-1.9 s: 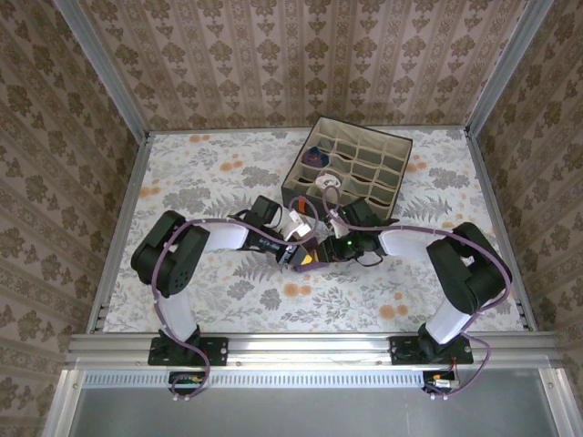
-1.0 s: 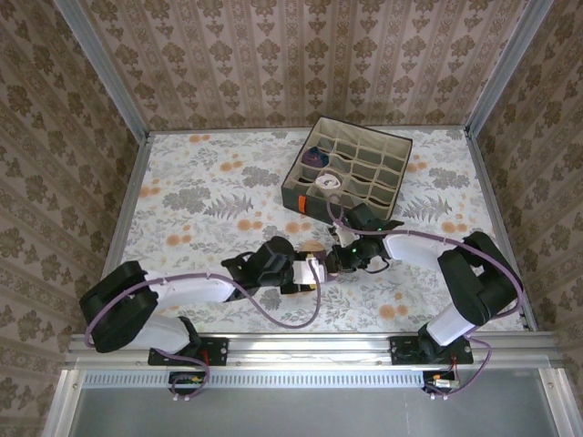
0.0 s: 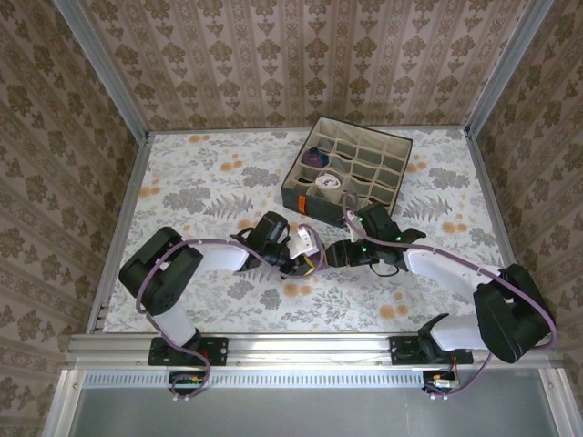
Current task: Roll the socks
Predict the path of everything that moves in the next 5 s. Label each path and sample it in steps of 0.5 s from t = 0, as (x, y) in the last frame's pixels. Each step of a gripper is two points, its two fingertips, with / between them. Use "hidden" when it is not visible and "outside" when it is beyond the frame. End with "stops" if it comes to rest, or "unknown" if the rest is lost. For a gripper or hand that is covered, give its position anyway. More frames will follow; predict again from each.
robot's left gripper: (312, 266)/(312, 266) (314, 266)/(314, 266) (308, 258)/(311, 268) (315, 262)/(316, 277) (315, 263)/(315, 263) (311, 264)/(311, 264) (313, 266)/(313, 266) (303, 250)/(308, 261) (312, 258)/(314, 274) (315, 266)/(315, 266) (306, 259)/(306, 259)
robot's right gripper: (327, 258)/(340, 256) (322, 257)/(330, 257) (325, 258)/(328, 258) (326, 258)/(328, 258) (327, 258)/(340, 259) (323, 249)/(336, 248) (318, 254)/(327, 255) (321, 258)/(323, 258) (320, 259)/(322, 260) (319, 257)/(331, 259) (323, 250)/(338, 255)

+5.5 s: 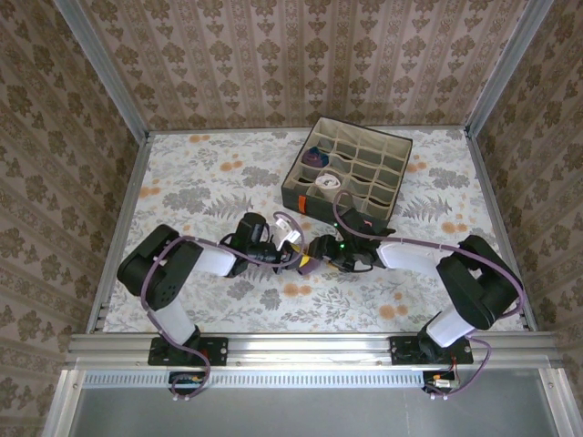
purple and tan socks: (310, 259) (309, 257) (307, 255) (303, 247) (314, 214) (352, 193) (365, 180) (360, 174) (363, 172) stops
robot's left gripper: (306, 257)/(306, 257) (303, 255)/(303, 255) (304, 257)/(304, 257) (297, 251)/(301, 260) (278, 215)/(293, 243) (277, 211)/(294, 234) (293, 177)/(313, 195) (315, 178)/(319, 181) (316, 193)/(316, 193) (313, 192)/(313, 192) (311, 192)/(311, 192)
robot's right gripper: (311, 254)/(327, 262) (304, 248)/(320, 257) (303, 246)/(317, 256) (302, 242)/(305, 244) (313, 207)/(317, 206) (349, 187)/(353, 185) (362, 175)/(366, 173) (356, 163)/(360, 160) (356, 159)/(360, 157) (363, 161)/(367, 159) (362, 158)/(366, 155)

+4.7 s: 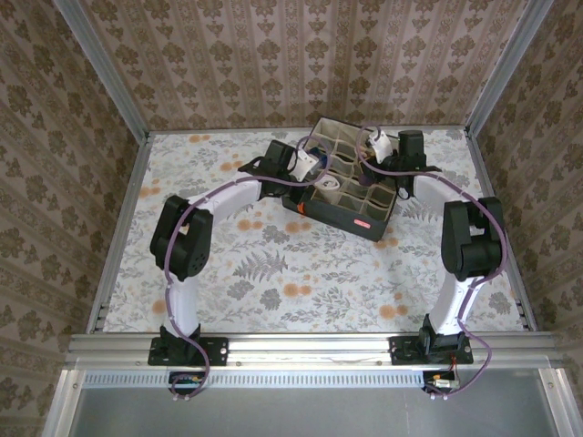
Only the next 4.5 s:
purple and tan socks: (367, 169) (363, 172) (360, 174) stops
robot's left gripper: (312, 192)/(312, 192) (311, 192)/(311, 192) (310, 192)/(310, 192) (308, 191)/(308, 191) (298, 176)/(306, 181) (247, 189)/(263, 196) (198, 218)/(231, 227) (183, 225)/(215, 229) (185, 211)/(217, 216) (181, 201)/(213, 204)
robot's right gripper: (363, 162)/(367, 159) (362, 159)/(365, 156) (358, 175)/(362, 171) (356, 173)/(369, 162) (368, 149)/(386, 137) (392, 188)/(427, 177) (403, 228)/(437, 229) (400, 217)/(432, 219) (397, 206)/(428, 208) (393, 199)/(424, 201)

